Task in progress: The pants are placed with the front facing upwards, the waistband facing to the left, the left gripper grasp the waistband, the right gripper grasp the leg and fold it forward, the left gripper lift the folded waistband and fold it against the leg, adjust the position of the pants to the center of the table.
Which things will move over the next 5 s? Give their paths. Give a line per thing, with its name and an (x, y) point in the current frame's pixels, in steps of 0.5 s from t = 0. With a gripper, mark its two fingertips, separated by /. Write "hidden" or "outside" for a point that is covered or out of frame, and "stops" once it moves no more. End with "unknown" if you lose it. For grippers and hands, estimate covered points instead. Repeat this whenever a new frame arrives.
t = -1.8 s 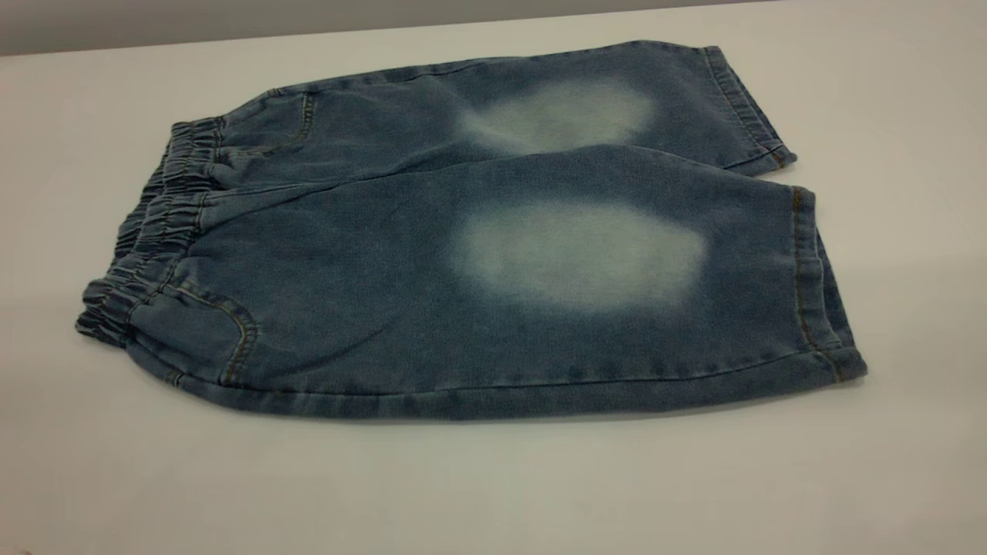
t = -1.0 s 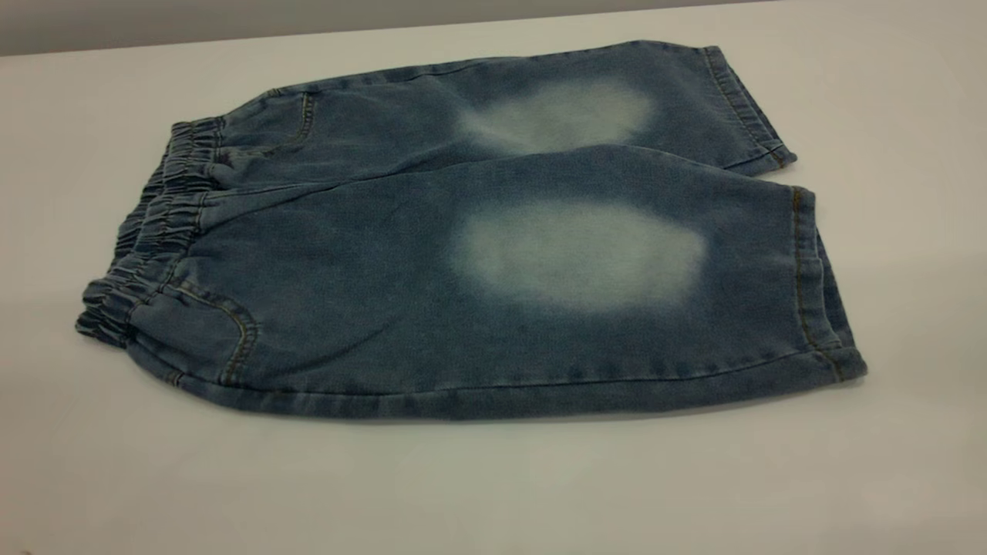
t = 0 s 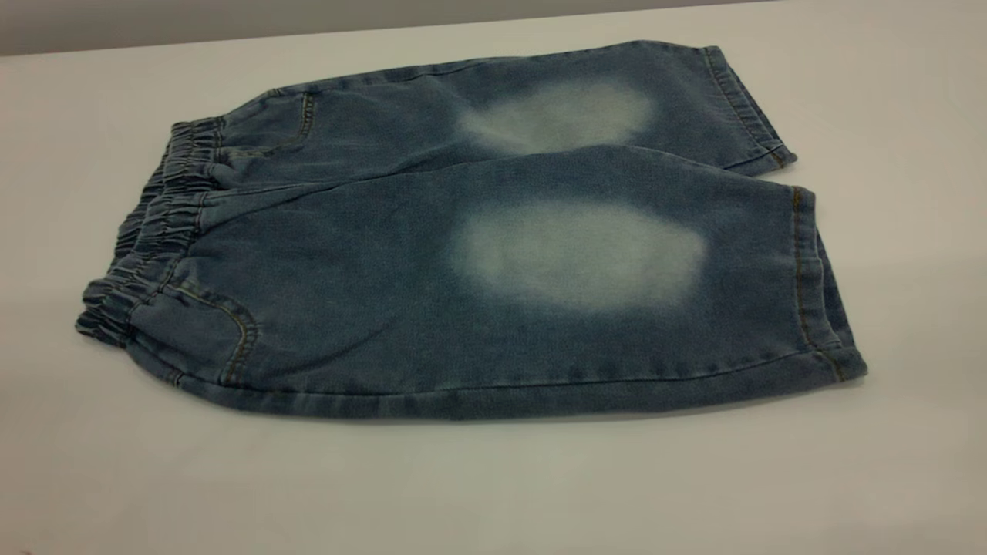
left gripper: outside outside outside outside outside outside outside (113, 299)/(15, 327) (167, 297)/(92, 321) (179, 296)/(146, 312) (170, 296)/(160, 305)

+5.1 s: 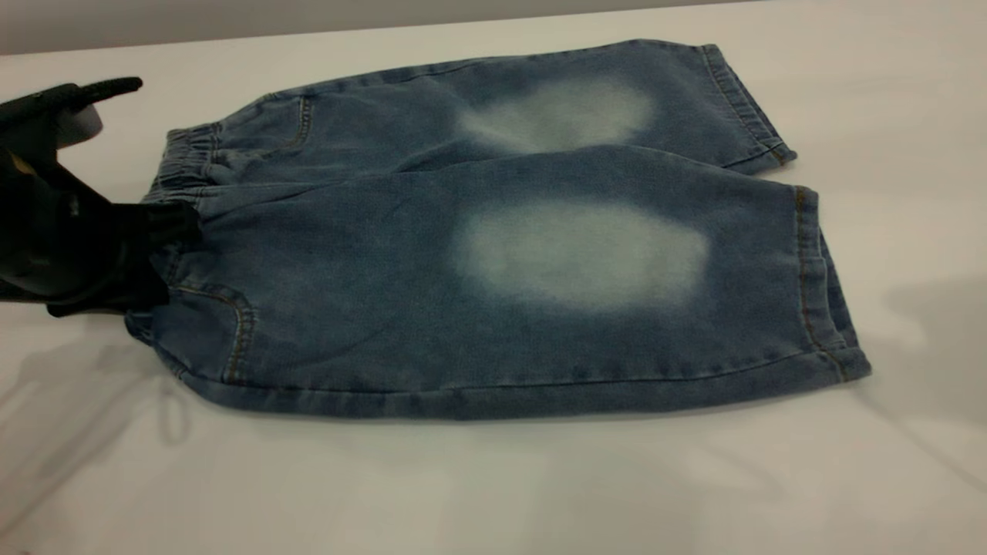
blue denim pants: (490, 236) (490, 234) (489, 232) (489, 231) (489, 231) (489, 231) (489, 231) (488, 230) (484, 229) (468, 207) (445, 173)
left gripper: (167, 296)/(160, 304) (158, 271)/(151, 278) (150, 245)/(143, 253) (148, 239)/(140, 247) (148, 239)/(140, 247) (148, 239)/(140, 247) (148, 238)/(140, 246) (148, 237)/(140, 245) (147, 229)/(139, 237) (147, 194)/(139, 201) (148, 141)/(140, 149)
right gripper: outside outside (797, 335)/(887, 376) (796, 336)/(884, 377) (793, 337)/(881, 378) (793, 338)/(879, 378) (780, 342)/(862, 385) (783, 336)/(846, 367) (785, 335)/(816, 349) (778, 259)/(793, 267) (766, 134)/(779, 143)

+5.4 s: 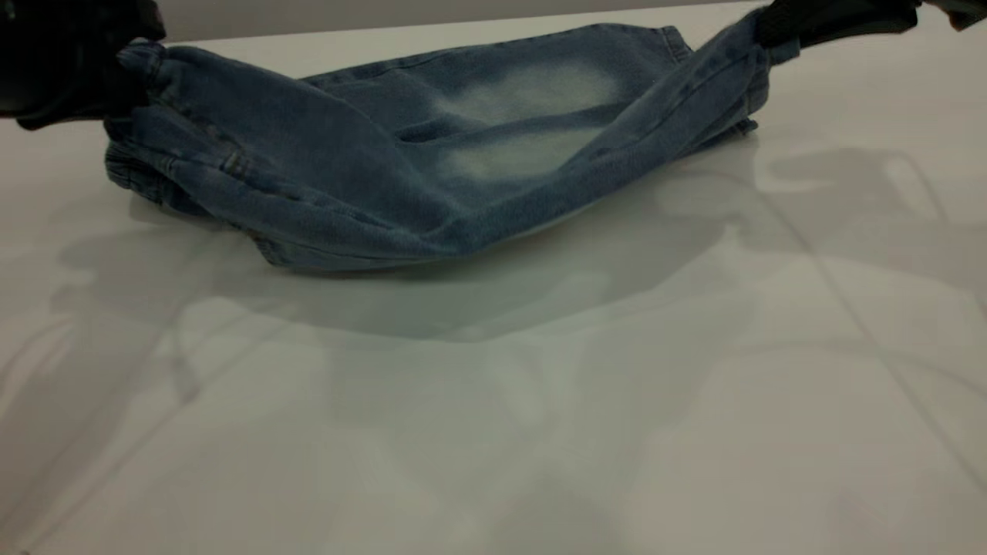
blue denim pants: (426, 145) (419, 128) (417, 113) (422, 102) (429, 91) (436, 83) (441, 80) (445, 78) (447, 77) stops
left gripper: (148, 99)/(140, 106) (168, 62)/(161, 70) (191, 32)/(184, 40) (211, 17)/(204, 25) (218, 22)/(210, 30) (225, 29)/(218, 36) (238, 37)/(229, 44) (250, 45)/(241, 53) (259, 50)/(243, 58) (265, 53)/(222, 63) (266, 54)/(210, 65)
right gripper: (757, 34)/(768, 43) outside outside outside outside (680, 2)/(691, 10) (684, 5)/(695, 13) (689, 8)/(699, 16) (689, 10)/(710, 22) (686, 14)/(737, 31) (680, 15)/(742, 36)

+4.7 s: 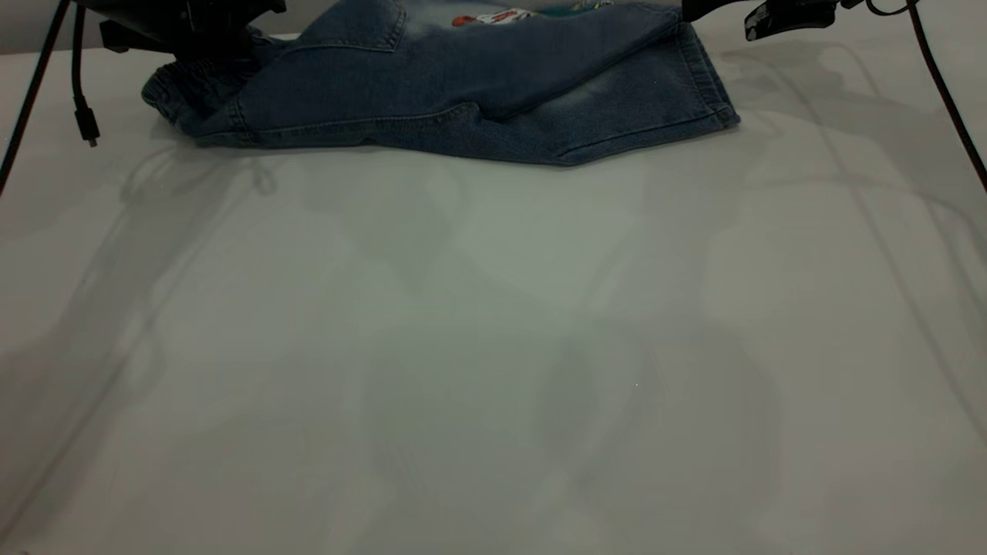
blue denim pants: (453, 77) (453, 77) (453, 77) (453, 77) (453, 77) (457, 77) (474, 73) (479, 72) (465, 80) (456, 84) (457, 86)
left gripper: (267, 54)/(213, 65) (265, 54)/(208, 65) outside outside (167, 85)/(88, 103) (198, 111)/(123, 128) (221, 103)/(201, 108) (225, 77)/(215, 82) (204, 40)/(195, 45) (225, 18)/(216, 22) outside
right gripper: (685, 15)/(748, 34) (676, 15)/(738, 36) (657, 2)/(717, 17) (611, 6)/(673, 22) (603, 1)/(663, 14) (600, 0)/(660, 14) (587, 3)/(645, 18) outside outside (475, 45)/(538, 59) (441, 104)/(502, 111)

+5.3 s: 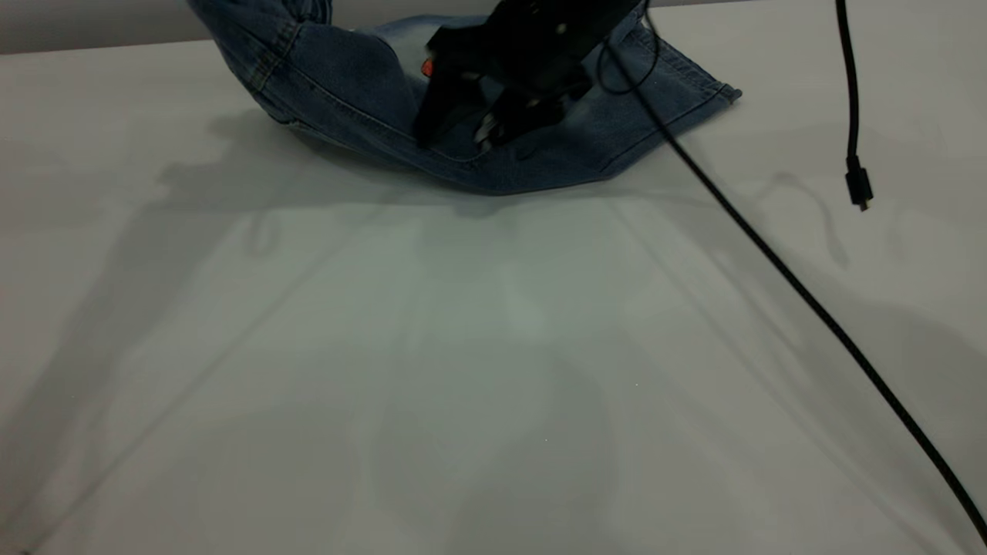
blue denim pants: (458, 86) (461, 86) (465, 86) (476, 87) (484, 88) (485, 88) (479, 90) (475, 91) (485, 90) (507, 93) (530, 92)
right gripper: (419, 142)/(480, 145) (387, 122)/(449, 128) (394, 99)/(457, 101) (497, 78)/(559, 73) (569, 81)/(629, 71) (567, 128)/(625, 117) (541, 160)/(600, 145) (530, 149)/(590, 135) (551, 102)/(612, 82) outside outside

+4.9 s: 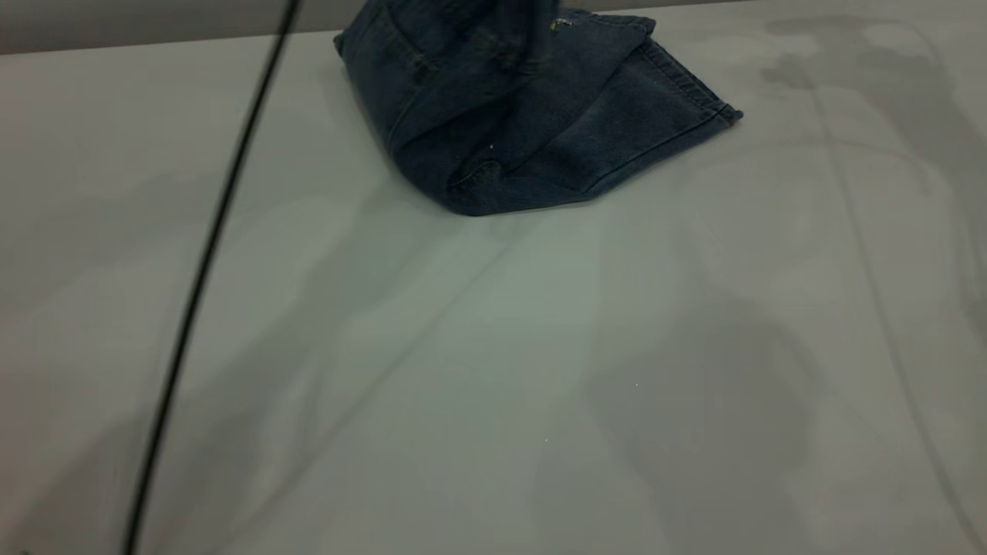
blue denim pants: (520, 93) (563, 89) (590, 86) (592, 85) (592, 85) (592, 86) (589, 100) (583, 138) (580, 160) stops
left gripper: outside outside outside outside outside (586, 58)/(577, 54) (574, 123)/(564, 119) (536, 178)/(525, 175) (544, 136)/(533, 134) (572, 115)/(561, 113) (575, 148)/(564, 145)

